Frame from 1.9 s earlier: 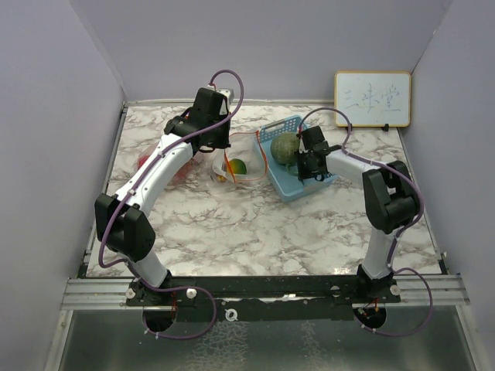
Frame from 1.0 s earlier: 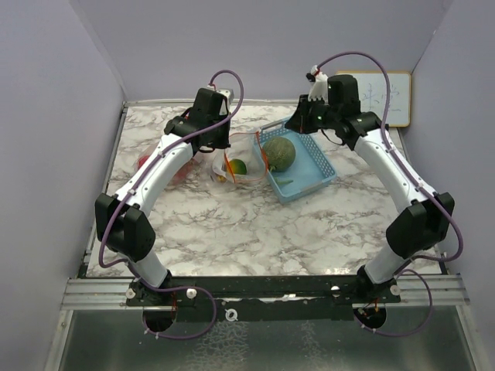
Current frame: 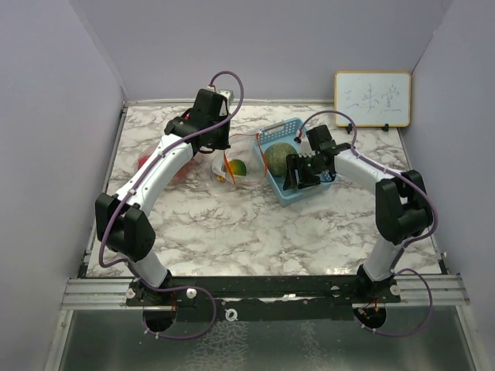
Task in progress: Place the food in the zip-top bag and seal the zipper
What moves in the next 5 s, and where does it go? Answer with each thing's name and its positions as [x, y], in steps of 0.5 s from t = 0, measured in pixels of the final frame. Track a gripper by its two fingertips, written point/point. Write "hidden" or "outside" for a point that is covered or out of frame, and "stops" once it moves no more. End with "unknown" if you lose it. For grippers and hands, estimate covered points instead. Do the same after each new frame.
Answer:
green melon: [281, 159] [279, 156] [278, 153] [279, 154] [295, 163] [295, 163] [295, 158] [295, 154] [289, 152] [287, 153] [284, 152]
robot's right gripper: [285, 187]/[298, 187] [292, 188]/[303, 186] [300, 174]/[301, 174] [290, 149]/[291, 149] [292, 146]/[297, 146] [299, 170]/[317, 169] [302, 179]/[319, 173] [295, 179]/[308, 173] [292, 178]/[293, 178] [280, 163]/[281, 163] [279, 155]/[279, 155]

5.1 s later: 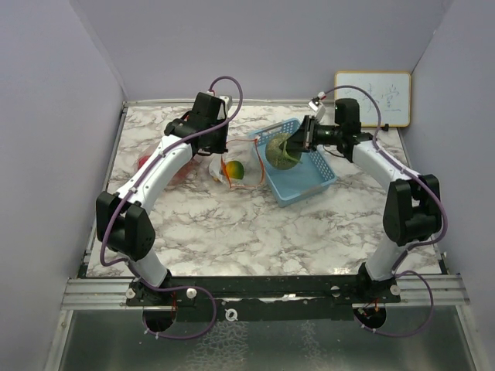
green melon: [283, 151] [278, 131] [261, 149] [252, 157] [244, 159] [237, 162] [239, 163] [247, 161] [253, 167] [255, 172] [255, 173]
clear zip-top bag with orange zipper: [237, 165] [237, 163] [238, 162] [237, 161] [235, 160] [233, 159] [237, 158] [243, 158] [249, 165] [251, 170] [251, 171]
dark purple fruit: [217, 175] [218, 175] [218, 175] [216, 174] [214, 172] [211, 171] [217, 172] [228, 174] stops
robot's left gripper: [225, 149]/[225, 149] [226, 146]/[226, 146] [228, 144]/[228, 144] [232, 145]/[232, 145] [238, 144]/[238, 144] [235, 137]/[235, 137] [234, 128]/[234, 128] [236, 152]/[237, 152] [244, 149]/[244, 149] [253, 151]/[253, 151] [255, 153]/[255, 152]
robot's right gripper: [280, 147]/[280, 147] [276, 127]/[276, 127] [257, 145]/[257, 145] [241, 155]/[241, 155] [235, 151]/[244, 152] [256, 147]/[271, 145] [257, 156]/[264, 155] [255, 134]/[257, 134] [253, 126]/[271, 126] [269, 135]/[289, 138] [273, 152]/[290, 159]

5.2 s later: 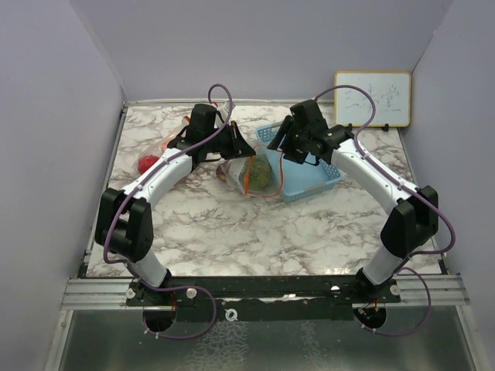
green melon: [255, 173] [255, 173] [254, 172] [255, 168] [258, 163] [260, 164] [261, 174] [264, 186] [266, 184] [264, 184] [261, 183]
clear zip-top bag with orange zipper: [251, 171] [251, 171] [250, 171] [252, 167] [256, 162] [260, 163] [263, 174] [264, 185] [266, 185] [264, 185] [262, 184]
dark purple fruit: [226, 172] [226, 172] [225, 172] hidden hidden hidden hidden [261, 202] [261, 198] [253, 194] [245, 190]
robot's left gripper: [255, 153]/[255, 153] [255, 153]/[255, 153] [254, 157]/[254, 157] [250, 151]/[259, 151] [204, 124]/[229, 143] [223, 118]/[241, 146] [241, 129]/[252, 156] [256, 137]/[260, 158] [266, 157]/[266, 157] [257, 157]/[257, 157] [257, 160]/[258, 161]
robot's right gripper: [270, 147]/[284, 156] [271, 146]/[284, 157] [270, 144]/[280, 153] [274, 141]/[276, 142] [257, 120]/[259, 120] [246, 138]/[247, 137] [250, 145]/[249, 144] [254, 152]/[253, 151] [255, 152]/[255, 151] [258, 148]/[259, 147] [261, 155]/[262, 154]

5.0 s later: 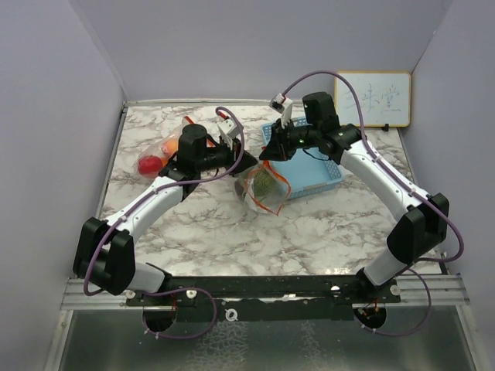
green-orange citrus fruit: hidden hidden [244, 166] [242, 163] [242, 162] hidden hidden hidden [240, 177] stops
dark purple fruit: [244, 189] [249, 191] [250, 192] [250, 190] [249, 189] [252, 191] [257, 197] [257, 200] [255, 200] stops
robot's left gripper: [257, 160]/[258, 160] [235, 99]/[244, 119] [251, 120]/[248, 135] [268, 140]/[262, 155] [266, 152]/[266, 153] [266, 142]/[266, 143] [261, 140]/[259, 154] [264, 144]/[262, 155] [266, 151]/[266, 151] [260, 149]/[260, 149] [258, 153]/[258, 153]
robot's right gripper: [261, 155]/[262, 154] [254, 136]/[254, 135] [259, 143]/[259, 141] [261, 142]/[261, 140] [261, 142]/[261, 140] [269, 142]/[270, 140] [260, 147]/[260, 145] [261, 156]/[261, 154] [268, 143]/[273, 136] [273, 137]/[285, 121] [257, 144]/[265, 131]

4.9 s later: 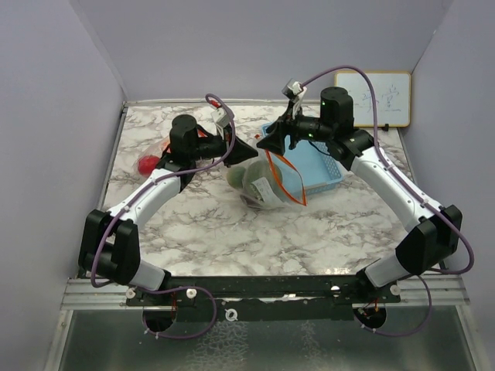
green melon: [262, 180] [262, 181] [264, 182] [265, 182] [265, 185] [264, 185] [257, 180] [246, 179] [258, 177] [261, 182] [262, 185]
clear zip-top bag with orange zipper: [267, 179] [267, 179] [268, 180] [268, 179] [269, 183] [268, 183] [264, 178] [253, 177] [261, 174] [261, 179] [261, 182]
green-orange citrus fruit: [237, 177] [237, 178] [238, 176] [243, 173] [240, 181] [238, 181] [230, 181] [218, 180] [235, 169] hidden [247, 168]
dark purple fruit: [252, 199] [252, 199] [252, 199] [256, 198] [255, 202] [254, 202] [246, 198] [233, 197] [250, 194] [255, 196] [254, 199]
robot's left gripper: [259, 153]/[259, 153] [258, 154]/[258, 154] [258, 154]/[258, 154] [255, 143]/[262, 159] [266, 128]/[266, 149] [267, 158]/[267, 159] [261, 148]/[261, 148] [256, 146]/[256, 147] [248, 129]/[248, 137] [261, 134]/[259, 146] [264, 139]/[261, 148]
robot's right gripper: [258, 143]/[266, 130] [255, 141]/[257, 137] [260, 144]/[261, 143] [265, 148]/[265, 147] [263, 148]/[263, 147] [263, 149]/[263, 148] [263, 144]/[264, 143] [262, 145]/[262, 144] [262, 143]/[262, 142] [262, 144]/[262, 143] [262, 148]/[262, 147]

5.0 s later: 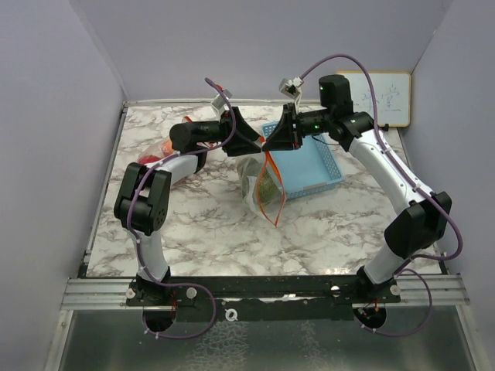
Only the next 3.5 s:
green melon: [262, 185] [268, 182] [256, 171] [250, 166] [249, 159] [244, 168] [248, 160] [248, 160]
clear zip-top bag with orange zipper: [261, 182] [268, 180] [258, 169] [253, 160] [251, 156] [243, 167] [244, 161] [244, 161]
green-orange citrus fruit: [247, 168] [251, 166] [236, 162] [225, 161] [223, 157] [217, 168] [221, 154] [221, 154]
dark purple fruit: [254, 199] [261, 197] [249, 187] [240, 182] [241, 177] [230, 188] [225, 178] [225, 178]
robot's left gripper: [264, 139]/[261, 148] [266, 149]/[266, 149] [252, 135]/[252, 135] [242, 126]/[242, 126] [241, 125]/[241, 125] [240, 111]/[239, 123] [217, 110]/[234, 112] [176, 124]/[202, 118]
robot's right gripper: [262, 148]/[262, 147] [263, 147]/[263, 146] [265, 145]/[265, 144] [277, 168]/[277, 167] [293, 181]/[294, 181] [289, 164]/[307, 156] [283, 140]/[308, 132] [281, 135]/[306, 128]

